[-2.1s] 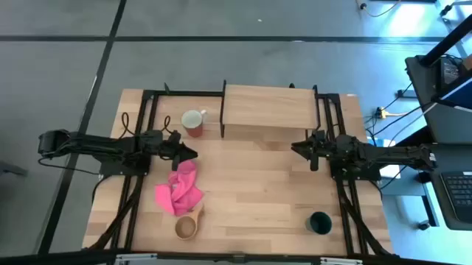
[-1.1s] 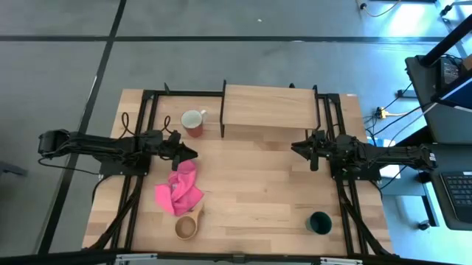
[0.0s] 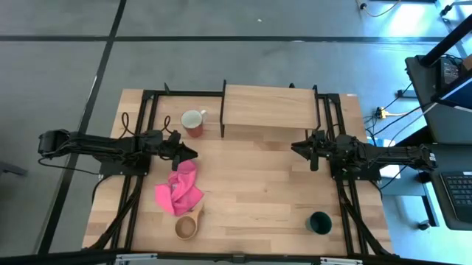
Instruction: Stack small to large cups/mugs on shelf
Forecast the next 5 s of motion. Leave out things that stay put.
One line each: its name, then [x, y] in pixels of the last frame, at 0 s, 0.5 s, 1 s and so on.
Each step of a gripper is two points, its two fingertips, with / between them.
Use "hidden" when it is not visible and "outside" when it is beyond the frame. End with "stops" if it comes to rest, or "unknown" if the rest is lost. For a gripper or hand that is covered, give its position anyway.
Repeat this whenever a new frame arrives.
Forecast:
robot's left gripper: [198, 154]/[198, 156] [198, 154]/[198, 156] [199, 153]/[199, 154] [199, 139]/[199, 140] [199, 118]/[198, 119] [184, 98]/[186, 100] [180, 109]/[186, 112] [182, 109]/[187, 113] stops

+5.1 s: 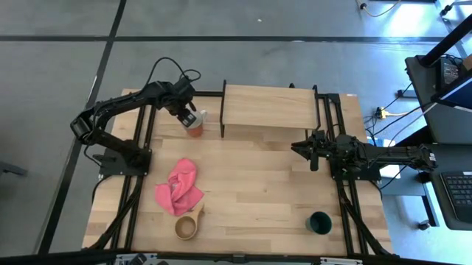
robot's left gripper: [181, 112]/[185, 116] [183, 111]/[183, 111] [186, 114]/[187, 114] [184, 109]/[187, 113] [172, 117]/[176, 118] [175, 119]/[180, 121] [176, 127]/[181, 128] [183, 124]/[183, 125] [189, 120]/[189, 121] [191, 124]/[192, 125] [195, 120]/[195, 122]

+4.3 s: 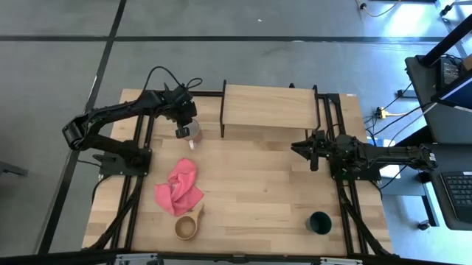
robot's left gripper: [190, 121]/[190, 122] [192, 123]/[192, 124] [195, 119]/[195, 122] [191, 110]/[193, 114] [175, 119]/[179, 120] [179, 122]/[183, 123] [178, 128]/[182, 129] [180, 128]/[184, 129] [180, 128]/[183, 129] [183, 126]/[184, 126] [184, 128]/[184, 128]

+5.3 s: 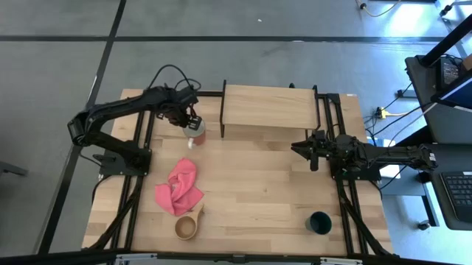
red and white mug: [195, 132] [196, 124] [211, 109] [226, 97] [237, 100] [237, 99] [236, 97] [237, 97] [239, 98] stops
robot's left gripper: [185, 125]/[186, 125] [186, 115]/[187, 115] [194, 98]/[194, 98] [216, 87]/[216, 87] [228, 92]/[228, 92] [227, 89]/[228, 89] [227, 88]/[227, 88] [227, 88]/[227, 88] [231, 91]/[232, 91] stops
robot's right gripper: [291, 148]/[292, 145] [291, 148]/[292, 145] [291, 148]/[292, 145] [291, 148]/[292, 145] [291, 148]/[292, 145] [291, 148]/[292, 145] [293, 142]/[293, 139] [303, 130]/[302, 126] [279, 113]/[281, 110] [269, 99]/[271, 96] [268, 96]/[270, 93]

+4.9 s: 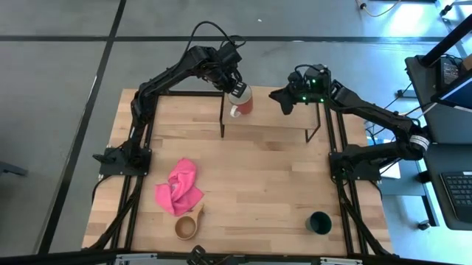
robot's left gripper: [232, 90]/[232, 90] [232, 90]/[232, 90] [232, 90]/[232, 90] [232, 90]/[232, 90] [232, 91]/[233, 91] [234, 90]/[235, 91] [234, 90]/[235, 91] [231, 87]/[233, 89] [229, 87]/[232, 88] [224, 82]/[227, 84] [217, 88]/[219, 90]
robot's right gripper: [269, 95]/[271, 93] [263, 98]/[265, 96] [262, 99]/[262, 99] [256, 107]/[256, 107] stops

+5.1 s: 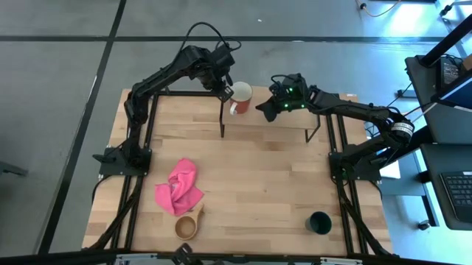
robot's left gripper: [216, 89]/[219, 91] [225, 88]/[227, 90] [227, 92]/[229, 94] [227, 94]/[229, 96] [227, 94]/[229, 96] [226, 94]/[228, 95] [227, 94]/[228, 95] [227, 95]/[229, 97] stops

